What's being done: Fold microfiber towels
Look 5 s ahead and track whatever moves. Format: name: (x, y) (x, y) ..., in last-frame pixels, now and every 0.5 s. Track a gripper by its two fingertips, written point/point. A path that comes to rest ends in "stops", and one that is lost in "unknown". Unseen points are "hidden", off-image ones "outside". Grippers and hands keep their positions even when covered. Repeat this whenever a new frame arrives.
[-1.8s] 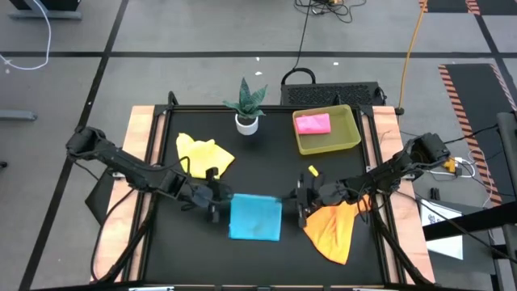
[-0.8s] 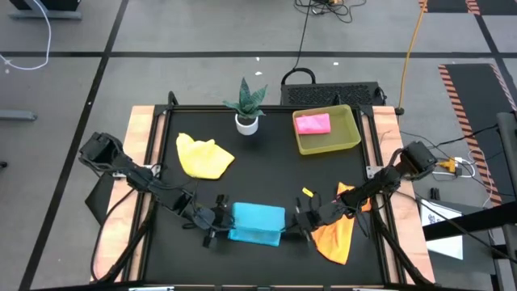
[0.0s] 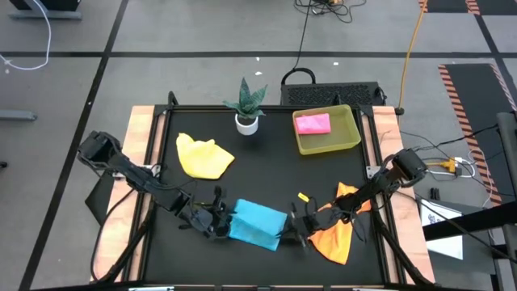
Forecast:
blue microfiber towel: (258, 225) (257, 224) (257, 225) (257, 226) (256, 226) (256, 226) (256, 226) (259, 221) (263, 214) stops
left gripper: (237, 213)/(229, 232) (233, 224)/(229, 237) (233, 227)/(230, 237) (234, 227)/(231, 237) (240, 214)/(235, 227) (245, 202)/(240, 212) (246, 203)/(241, 210) (245, 200)/(243, 203) (244, 196)/(243, 199) stops
right gripper: (275, 234)/(276, 237) (274, 242)/(275, 244) (274, 241)/(276, 247) (274, 240)/(278, 248) (275, 226)/(284, 236) (277, 210)/(283, 219) (277, 210)/(280, 215) (279, 204)/(280, 209) (281, 196)/(283, 199) stops

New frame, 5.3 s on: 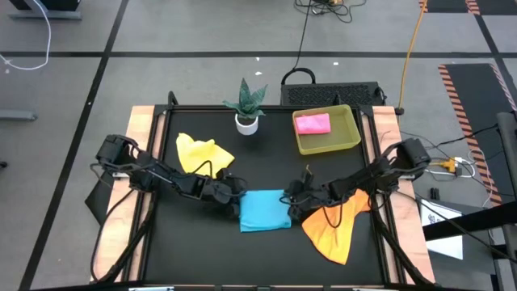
left gripper: (245, 192)/(244, 196) (247, 191)/(248, 198) (249, 189)/(250, 200) (248, 189)/(248, 200) (246, 189)/(246, 200) (245, 192)/(246, 202) (245, 207)/(246, 222) (238, 205)/(237, 211) (242, 207)/(243, 217) (245, 197)/(245, 202) (250, 198)/(249, 205)
right gripper: (284, 192)/(284, 195) (285, 191)/(285, 196) (286, 193)/(285, 198) (286, 202)/(286, 206) (286, 211)/(287, 214) (287, 224)/(287, 226) (287, 200)/(290, 205) (291, 217)/(294, 222) (284, 218)/(286, 221) (275, 232)/(277, 235) (267, 234)/(271, 243)

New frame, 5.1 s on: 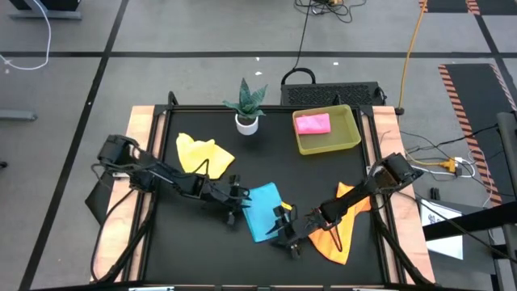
blue microfiber towel: (264, 212) (264, 213) (263, 218) (263, 225) (263, 220) (263, 214) (264, 211) (265, 207) stops
left gripper: (251, 199)/(250, 207) (251, 196)/(251, 202) (250, 203)/(249, 206) (254, 211)/(253, 213) (251, 208)/(251, 211) (246, 201)/(245, 205) (247, 199)/(245, 206) stops
right gripper: (265, 234)/(270, 244) (263, 232)/(268, 241) (264, 237)/(266, 241) (264, 236)/(265, 239) (261, 221)/(260, 226) (258, 209)/(259, 213) (257, 204)/(259, 208) (256, 200)/(259, 203) (257, 197)/(261, 199) (260, 195)/(263, 197) (265, 196)/(268, 198)

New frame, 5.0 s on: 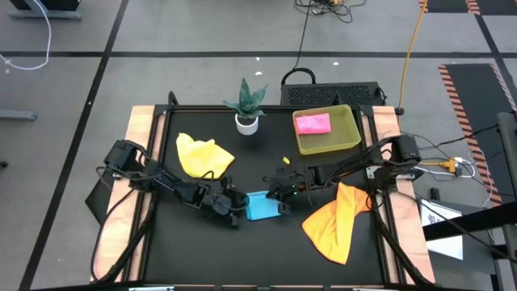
blue microfiber towel: (267, 205) (267, 204) (267, 203) (267, 202) (267, 200) (267, 200) (267, 202) (268, 203) (265, 204) (264, 204) (278, 185)
left gripper: (248, 196)/(246, 207) (248, 196)/(246, 206) (249, 195)/(246, 206) (250, 194)/(247, 205) (253, 193)/(248, 202) (255, 194)/(250, 202) (254, 198)/(254, 206) (250, 200)/(250, 207) (256, 195)/(254, 197) (256, 196)/(254, 199) (252, 194)/(251, 200)
right gripper: (265, 196)/(268, 198) (259, 196)/(263, 199) (254, 196)/(258, 200) (253, 195)/(257, 200) (268, 190)/(273, 196) (276, 190)/(281, 196) (272, 199)/(275, 202) (274, 205)/(275, 207) (262, 210)/(266, 221) (264, 206)/(269, 219) (277, 188)/(281, 198)

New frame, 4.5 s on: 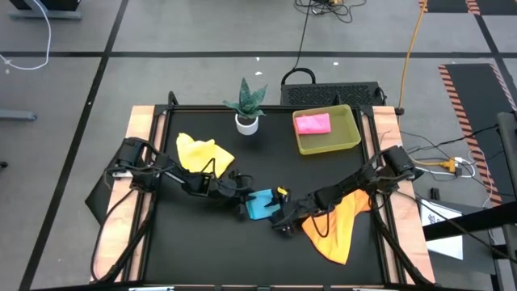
blue microfiber towel: (264, 204) (278, 185) (292, 166) (304, 148) (312, 135) (314, 134) (315, 135) (319, 137) stops
left gripper: (256, 196)/(254, 199) (252, 194)/(251, 200) (248, 192)/(247, 201) (245, 190)/(244, 202) stops
right gripper: (264, 206)/(269, 219) (277, 188)/(281, 198) (290, 170)/(293, 176) (302, 153)/(303, 156) (307, 139)/(308, 142) (308, 138)/(309, 141) (308, 140)/(310, 142) (312, 140)/(313, 143) (313, 135)/(314, 137) (313, 133)/(316, 148) (313, 133)/(315, 148)

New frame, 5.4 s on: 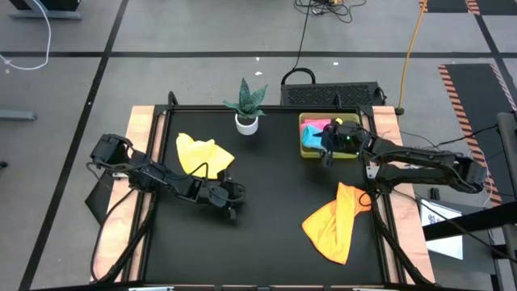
blue microfiber towel: (320, 140) (320, 141) (322, 149) stops
right gripper: (313, 135)/(317, 149) (309, 134)/(314, 148) (309, 149)/(316, 152) (309, 147)/(317, 152) (315, 142)/(321, 150) (326, 138)/(329, 148) (325, 141)/(328, 152) (316, 156)/(320, 170) (306, 191)/(312, 210) (297, 216)/(305, 236) (282, 226)/(296, 238)

